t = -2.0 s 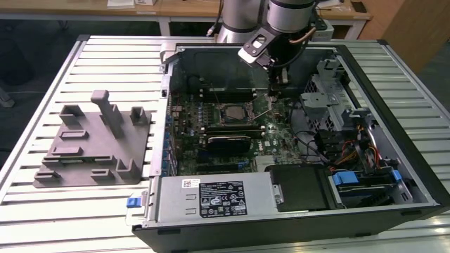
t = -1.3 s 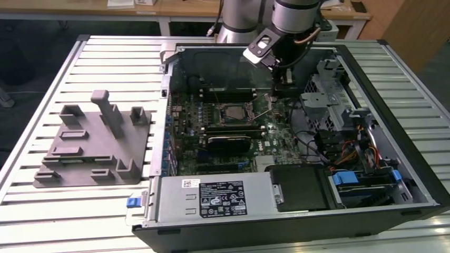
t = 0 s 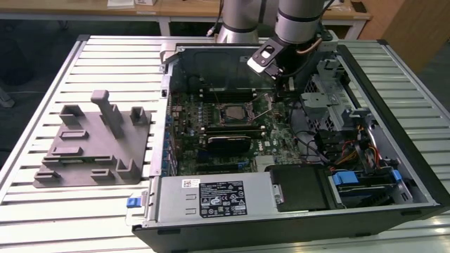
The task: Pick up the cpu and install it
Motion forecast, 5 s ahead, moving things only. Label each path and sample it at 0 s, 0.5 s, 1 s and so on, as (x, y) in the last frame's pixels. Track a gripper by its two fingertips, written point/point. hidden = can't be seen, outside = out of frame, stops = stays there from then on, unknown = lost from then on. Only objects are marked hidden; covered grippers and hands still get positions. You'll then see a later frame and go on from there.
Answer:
metal CPU socket locking lever: (264, 111) (264, 111) (264, 111) (264, 111) (263, 111) (262, 110) (260, 110) (258, 110) (256, 110) (254, 110) (252, 110)
gripper: (277, 104)/(277, 103) (276, 106)/(276, 106) (276, 106)/(276, 106) (275, 106)/(275, 106) (274, 106)/(274, 106) (271, 107)/(271, 106) (268, 107)/(268, 106) (265, 107)/(265, 107) (259, 107)/(259, 107) (255, 107)/(255, 107) (253, 107)/(253, 107)

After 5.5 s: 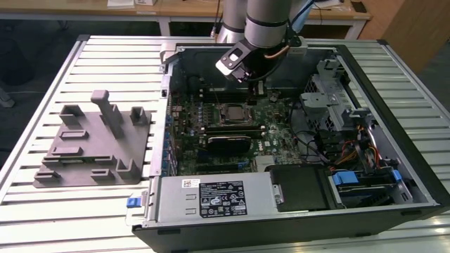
metal CPU socket locking lever: (250, 110) (250, 110) (249, 110) (247, 110) (245, 111) (243, 112) stops
gripper: (251, 107)/(251, 107) (249, 107)/(249, 107) (248, 108)/(248, 108) (246, 110)/(246, 110) (241, 111)/(241, 110) (238, 112)/(238, 112) stops

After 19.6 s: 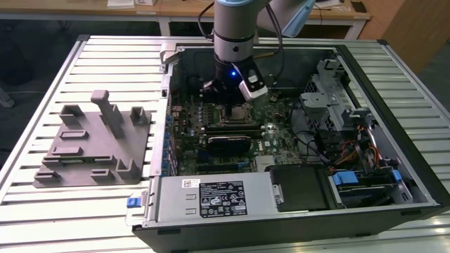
gripper: (228, 116)/(228, 116) (228, 114)/(228, 114) (229, 112)/(228, 112) (229, 112)/(228, 112) (232, 112)/(232, 112) (237, 112)/(237, 112) stops

